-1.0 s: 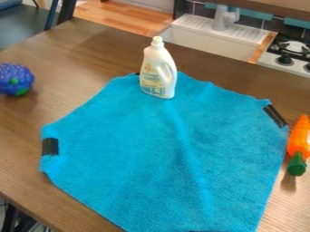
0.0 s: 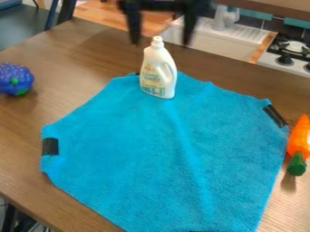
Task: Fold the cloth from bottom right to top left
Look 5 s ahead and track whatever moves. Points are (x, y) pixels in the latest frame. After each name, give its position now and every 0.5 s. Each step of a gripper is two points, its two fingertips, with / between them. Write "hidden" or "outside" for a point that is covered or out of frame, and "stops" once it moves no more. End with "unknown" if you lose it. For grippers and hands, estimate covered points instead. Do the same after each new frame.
blue cloth: (167, 151) (167, 151) (167, 151) (167, 151) (167, 151) (167, 152) (165, 142) (161, 128) (157, 115) (155, 99) (153, 82)
black robot gripper: (135, 44)/(186, 46) (163, 91)/(202, 111) (178, 177)/(200, 227) (187, 204)/(205, 230) (193, 219)/(211, 230) outside outside outside (145, 76)/(147, 81) (140, 46)/(142, 51) (136, 16)/(138, 21)

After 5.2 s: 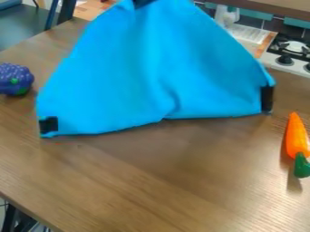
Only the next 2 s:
blue cloth: (152, 76) (142, 79) (144, 85) (148, 89) (148, 89)
black robot gripper: (134, 4)/(136, 9) (125, 3)/(127, 8) (122, 2)/(123, 9) outside outside

